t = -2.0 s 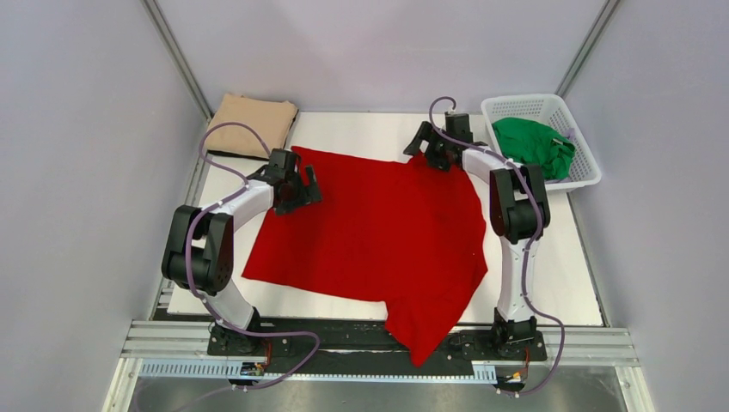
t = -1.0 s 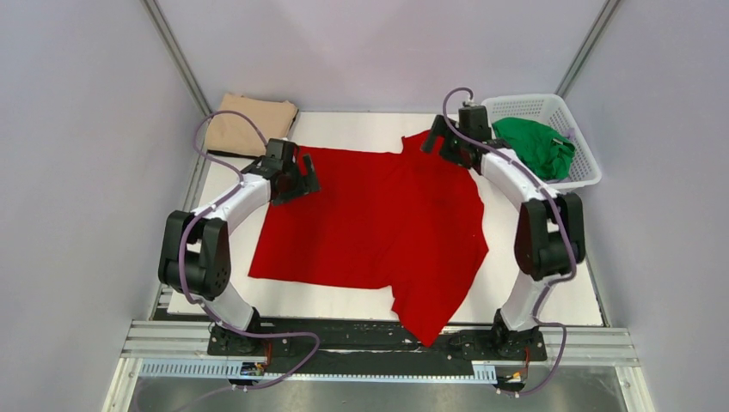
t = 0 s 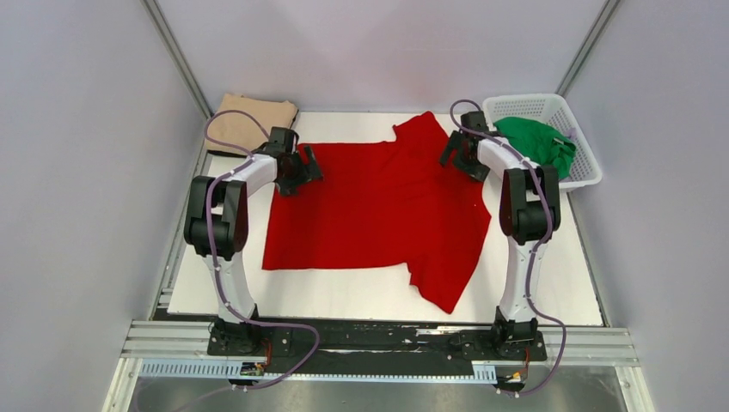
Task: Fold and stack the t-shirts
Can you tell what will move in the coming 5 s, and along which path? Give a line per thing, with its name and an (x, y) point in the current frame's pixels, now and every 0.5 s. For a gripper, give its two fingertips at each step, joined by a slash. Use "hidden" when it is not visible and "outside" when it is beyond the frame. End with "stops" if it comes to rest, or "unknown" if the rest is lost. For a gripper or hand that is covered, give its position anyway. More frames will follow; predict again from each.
robot's left gripper: (297, 192)/(321, 180) (283, 200)/(309, 186) (252, 270)/(277, 250) (263, 274)/(275, 262) (268, 264)/(272, 259) (270, 255)/(270, 255) (268, 251)/(268, 251) (267, 253)/(267, 253) (265, 260)/(265, 260) (268, 270)/(268, 270) (273, 241)/(273, 241)
robot's right gripper: (447, 167)/(474, 180) (452, 163)/(481, 176) (464, 178)/(492, 196) (462, 181)/(490, 198) (462, 182)/(491, 200) (463, 189)/(493, 205) (426, 276)/(453, 281) (433, 293)/(449, 298) (445, 305)/(446, 305) (449, 309)/(450, 309) (443, 260)/(444, 260)

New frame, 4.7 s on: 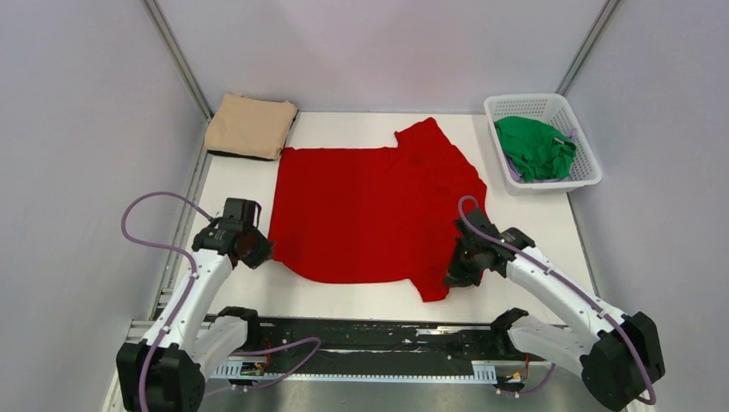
red t-shirt: (388, 212) (386, 204) (385, 197) (385, 193) (385, 192) (385, 192) (385, 192) (385, 192) (386, 197) (388, 223) (389, 233)
robot's left gripper: (270, 255)/(270, 255) (273, 232)/(273, 232) (267, 216)/(267, 216) (266, 214)/(266, 214) (256, 216)/(278, 195) (262, 218)/(286, 198) (266, 228)/(290, 208) (274, 222)/(297, 203) (289, 227)/(313, 211) (286, 263)/(311, 246) (281, 253)/(307, 236)
robot's right gripper: (444, 283)/(445, 283) (442, 240)/(443, 241) (447, 216)/(448, 217) (447, 199)/(448, 199) (440, 172)/(458, 179) (420, 204)/(446, 216) (396, 181)/(420, 192) (410, 180)/(436, 192) (440, 209)/(465, 225) (449, 240)/(474, 260) (457, 234)/(484, 254)

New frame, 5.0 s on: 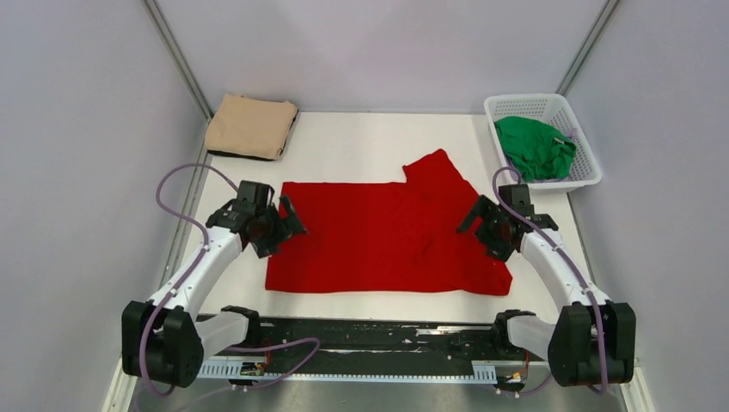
robot's left gripper: (280, 249)/(306, 232) (266, 215)/(291, 198) (267, 196)/(291, 181) (276, 186)/(289, 178) (281, 188)/(292, 183) (290, 186)/(290, 186) stops
robot's right gripper: (457, 231)/(484, 251) (406, 221)/(433, 235) (396, 189)/(422, 202) (415, 175)/(442, 188) (420, 174)/(446, 187) (423, 176)/(450, 189) (421, 148)/(447, 159) (419, 147)/(440, 149) (430, 154)/(442, 155) (439, 157)/(440, 157) (446, 163)/(446, 163)

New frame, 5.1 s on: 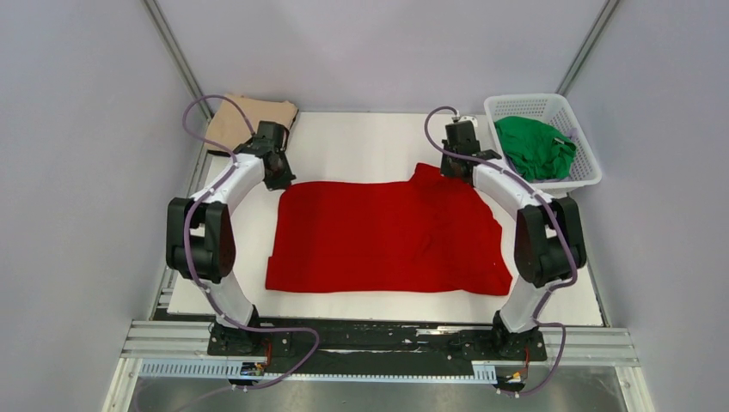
red t-shirt: (390, 234) (388, 239) (388, 251) (392, 253) (392, 253) (392, 253) (392, 253) (392, 253) (393, 244) (363, 214) (370, 199)
robot's left gripper: (287, 186)/(287, 186) (286, 197)/(286, 197) (283, 213)/(283, 213) (278, 234)/(282, 232) (263, 238)/(289, 221) (295, 232)/(319, 218) (278, 250)/(305, 237) (287, 224)/(313, 212) (299, 249)/(324, 238) (307, 264)/(331, 253) (344, 265)/(372, 261)
robot's right gripper: (449, 169)/(450, 169) (464, 189)/(465, 189) (473, 214)/(474, 214) (461, 252)/(466, 254) (440, 243)/(472, 257) (413, 223)/(440, 234) (405, 264)/(431, 266) (426, 253)/(453, 269) (435, 241)/(455, 267) (413, 159)/(433, 175) (396, 131)/(415, 143)

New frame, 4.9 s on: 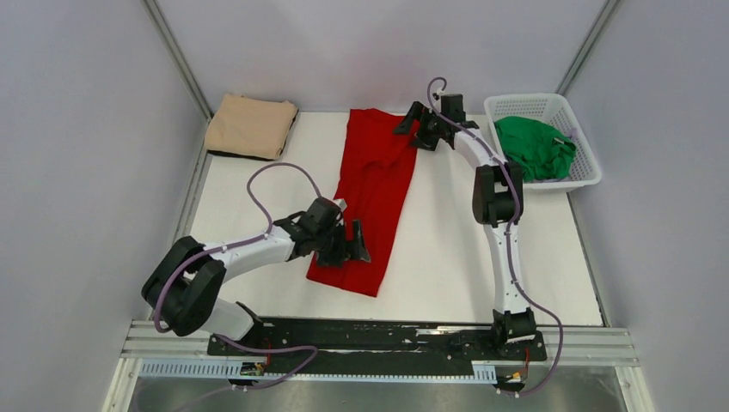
red t-shirt: (370, 199) (371, 196) (371, 196) (371, 196) (371, 196) (369, 199) (368, 202) (370, 193) (372, 179) (373, 173) (374, 170)
robot's left gripper: (343, 264)/(369, 260) (333, 248)/(362, 248) (298, 263)/(321, 258) (312, 273)/(326, 270) (319, 269)/(319, 269) (313, 268)/(313, 268) (312, 276)/(312, 276) (321, 250)/(321, 250) (333, 201)/(333, 201) (337, 177)/(337, 177) (340, 170)/(343, 170)
robot's right gripper: (396, 132)/(415, 144) (408, 131)/(432, 139) (386, 195)/(414, 198) (382, 255)/(410, 254) (374, 286)/(397, 282) (379, 293)/(381, 293) (378, 301)/(379, 301) (378, 272)/(379, 272) (385, 218)/(385, 219) (397, 194)/(397, 195) (399, 187)/(401, 188)

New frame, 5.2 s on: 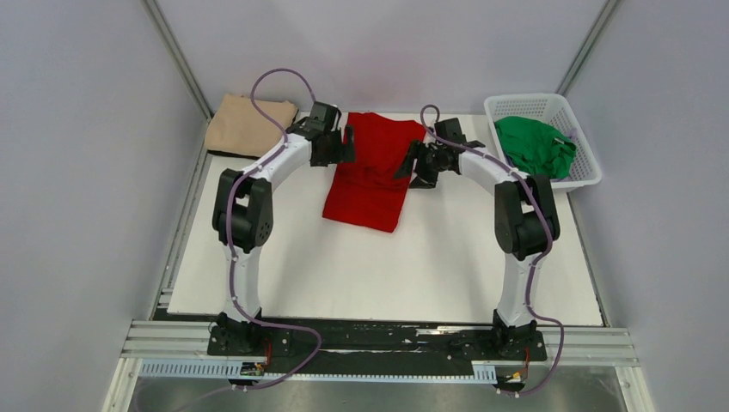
red t-shirt: (374, 170) (374, 170) (374, 169) (376, 168) (376, 168) (376, 168) (376, 169) (373, 180) (370, 204) stops
robot's left gripper: (329, 164)/(355, 161) (301, 180)/(331, 174) (286, 227)/(314, 217) (296, 223)/(323, 212) (321, 218)/(335, 212) (331, 215)/(333, 215) (332, 214)/(332, 214) (329, 228)/(329, 228) (321, 245)/(321, 245) (328, 207)/(328, 207) (338, 172)/(338, 172)
robot's right gripper: (394, 178)/(408, 185) (359, 196)/(385, 199) (344, 185)/(370, 187) (369, 158)/(395, 166) (396, 188)/(423, 196) (393, 210)/(415, 216) (384, 227)/(397, 229) (388, 238)/(389, 238) (382, 263)/(382, 263) (399, 227)/(399, 227) (408, 197)/(408, 197)

